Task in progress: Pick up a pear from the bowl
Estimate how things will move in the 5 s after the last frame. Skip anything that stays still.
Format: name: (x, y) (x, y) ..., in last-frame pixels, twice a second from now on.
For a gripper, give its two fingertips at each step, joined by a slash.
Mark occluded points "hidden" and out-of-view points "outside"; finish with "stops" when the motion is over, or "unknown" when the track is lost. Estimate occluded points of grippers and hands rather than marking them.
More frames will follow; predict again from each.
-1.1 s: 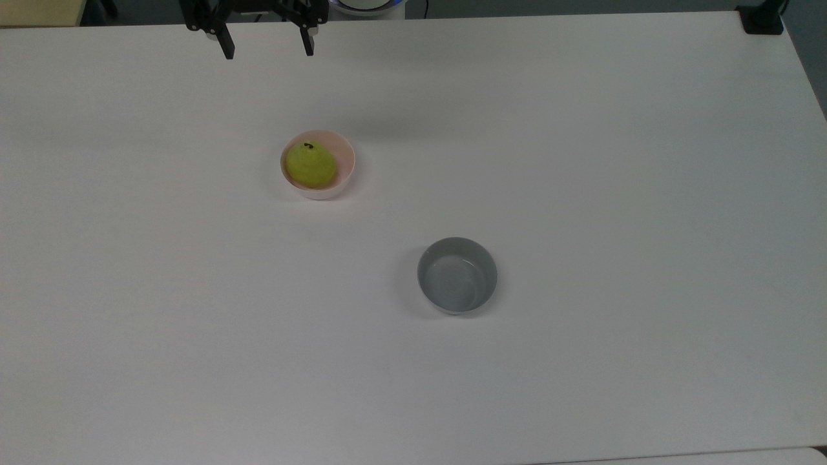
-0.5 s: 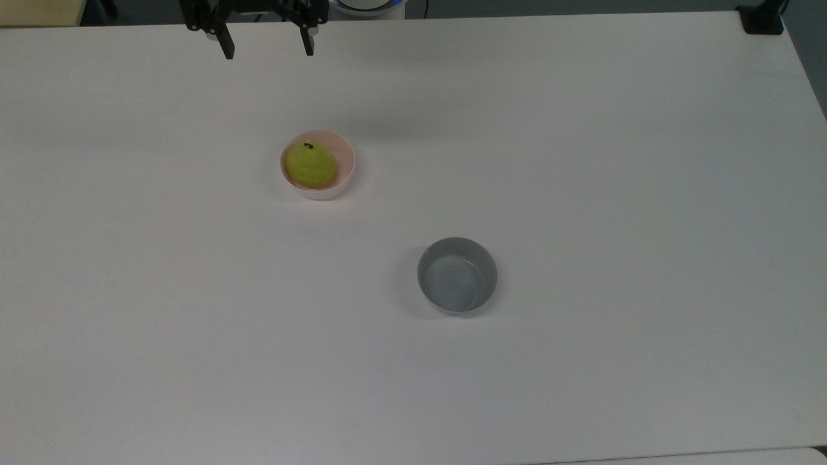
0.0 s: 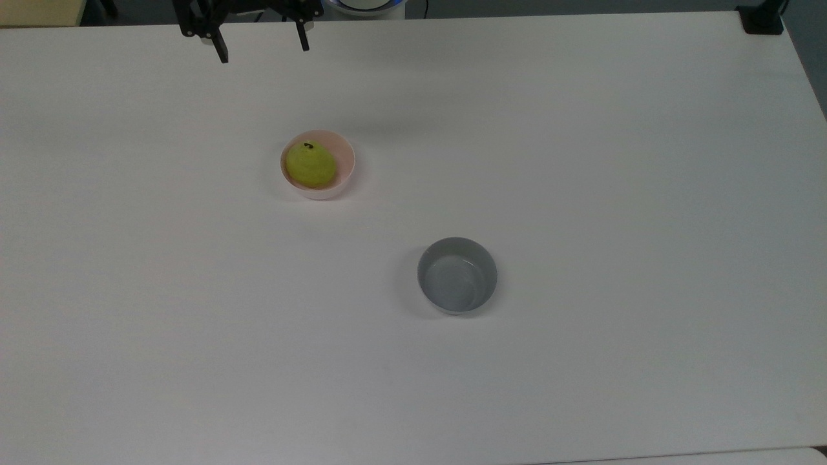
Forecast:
green pear: (311, 165) (311, 165) (311, 165) (311, 165) (311, 165) (315, 163) (315, 163) (310, 142) (297, 109) (265, 93) (207, 110)
gripper: (228, 56)/(301, 45) (215, 67)/(284, 51) (242, 108)/(304, 91) (268, 144)/(323, 126) (289, 167)/(339, 148) (299, 168)/(331, 155) (300, 167)/(329, 155) (293, 147)/(325, 134) (279, 109)/(315, 98) (238, 87)/(280, 78) (180, 103)/(223, 98)

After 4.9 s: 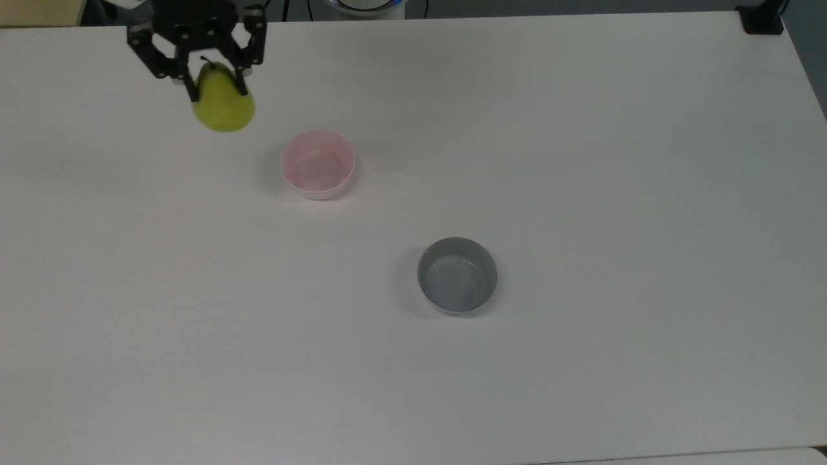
green pear: (222, 98) (168, 142) (135, 180) (131, 195) (132, 207) (137, 211) stops
gripper: (195, 96)/(238, 90) (141, 134)/(182, 136) (106, 179)/(143, 184) (105, 195)/(139, 197) (111, 204)/(144, 204) (102, 205)/(153, 206) (74, 191)/(137, 192) (82, 133)/(149, 132) (124, 52)/(194, 50) (181, 6)/(252, 7) (224, 25)/(298, 24)

